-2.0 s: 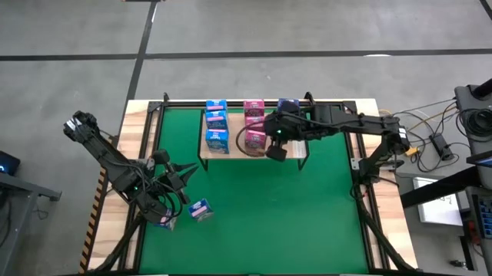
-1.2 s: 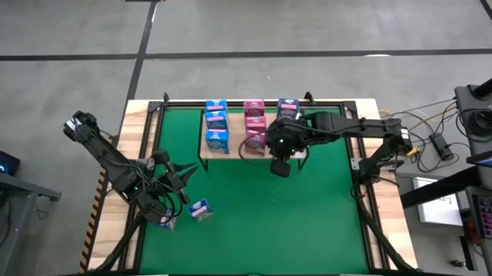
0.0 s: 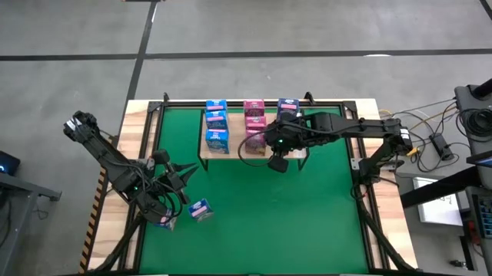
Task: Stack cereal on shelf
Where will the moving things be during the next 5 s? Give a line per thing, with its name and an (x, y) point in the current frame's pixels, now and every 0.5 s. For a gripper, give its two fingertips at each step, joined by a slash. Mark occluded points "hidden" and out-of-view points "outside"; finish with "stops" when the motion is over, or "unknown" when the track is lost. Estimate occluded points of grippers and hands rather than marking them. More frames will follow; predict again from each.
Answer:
robot's right gripper: (269, 145)/(269, 145) (264, 158)/(265, 158) (267, 174)/(267, 174) (259, 166)/(259, 165) (260, 151)/(260, 151) (263, 152)/(263, 151) (271, 143)/(271, 143) (266, 141)/(266, 140) (270, 124)/(271, 124) (263, 125)/(264, 125) (262, 115)/(262, 114)

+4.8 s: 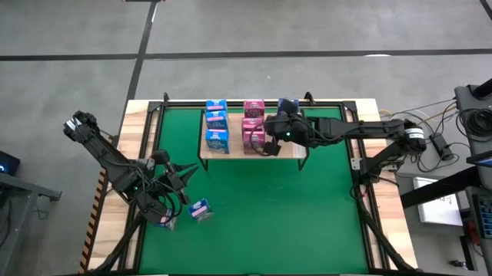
robot's right gripper: (264, 123)/(264, 122) (249, 120)/(249, 120) (246, 120)/(246, 119) (247, 120)/(247, 120) (248, 120)/(248, 119) (243, 124)/(243, 123) (244, 178)/(244, 178) (237, 210)/(237, 209) (214, 220)/(214, 219) (199, 214)/(199, 213) (198, 213)/(197, 212)

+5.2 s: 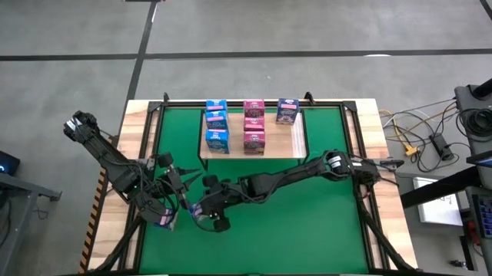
dark blue cereal box: (201, 210) (201, 210) (202, 211) (207, 213) (226, 211) (257, 187) (282, 153) (286, 136) (284, 131) (283, 127) (282, 127)
robot's right gripper: (198, 213)/(197, 206) (201, 214)/(197, 197) (203, 213)/(200, 199) (202, 214)/(200, 206) (226, 214)/(222, 206) (255, 192)/(252, 183) (285, 149)/(285, 140) (287, 132)/(288, 124) (285, 127)/(286, 120) (284, 126)/(286, 115) (280, 117)/(282, 111)

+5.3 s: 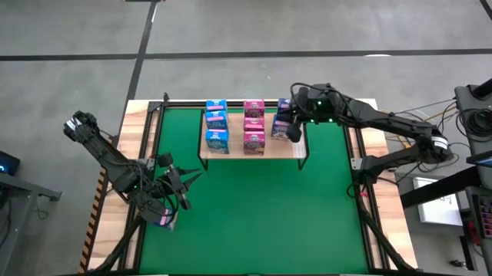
robot's left gripper: (201, 170)/(202, 172) (201, 170)/(202, 172) (201, 170)/(202, 172) (201, 171)/(202, 173) (202, 172)/(203, 174) (202, 172)/(203, 174) (202, 172)/(203, 174) (202, 172)/(203, 174) (204, 176)/(205, 178) (218, 196)/(219, 199) (174, 218)/(175, 219)
robot's right gripper: (276, 115)/(276, 114) (279, 118)/(279, 118) (278, 124)/(278, 124) (283, 135)/(283, 135) (280, 122)/(280, 122) (280, 120)/(280, 120) (281, 119)/(281, 119) (280, 119)/(280, 119) (274, 148)/(274, 148) (275, 179)/(275, 179) (281, 184)/(281, 184)

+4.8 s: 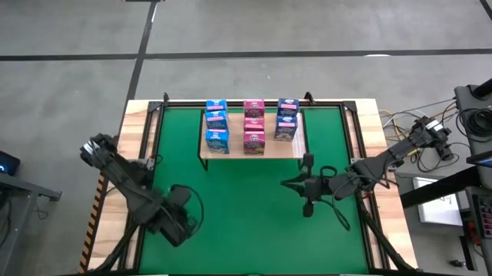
dark blue cereal box: hidden hidden hidden hidden hidden hidden hidden (222, 207) (250, 181) (273, 161) (284, 150)
robot's left gripper: (180, 210)/(181, 212) (169, 215)/(172, 217) (158, 208)/(169, 215) (159, 208)/(169, 214) (161, 213)/(171, 218) (157, 216)/(170, 221) (163, 221)/(170, 225) (216, 202)/(220, 210) (246, 174)/(248, 183) (260, 152)/(262, 161) (270, 144)/(273, 153)
robot's right gripper: (280, 183)/(280, 183) (281, 186)/(281, 186) (281, 186)/(281, 186) (281, 186)/(281, 186) (281, 186)/(281, 186) (281, 186)/(281, 186) (283, 184)/(283, 184) (294, 191)/(294, 191) (303, 203)/(303, 203) (316, 220)/(316, 220) (321, 215)/(321, 215)

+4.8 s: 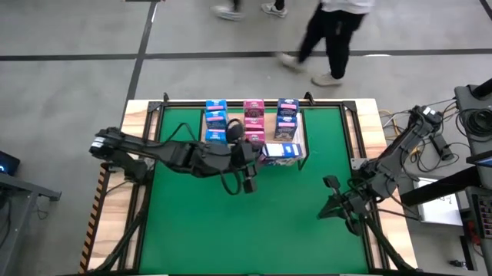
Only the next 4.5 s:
dark blue cereal box: (281, 153) (288, 146) (298, 149) (295, 150) (290, 143) stops
robot's left gripper: (269, 148)/(272, 157) (277, 142)/(280, 151) (288, 143)/(291, 152) (289, 145)/(290, 154) (283, 138)/(285, 147) (282, 141)/(283, 149) (282, 138)/(285, 149) (283, 132)/(286, 144) (282, 131)/(285, 144) (272, 140)/(274, 154)
robot's right gripper: (318, 218)/(318, 218) (328, 211)/(328, 211) (337, 200)/(337, 200) (338, 199)/(338, 199) (338, 198)/(338, 198) (338, 198)/(338, 198) (338, 198)/(338, 198) (338, 198)/(338, 198) (335, 195)/(335, 195) (327, 183)/(327, 183)

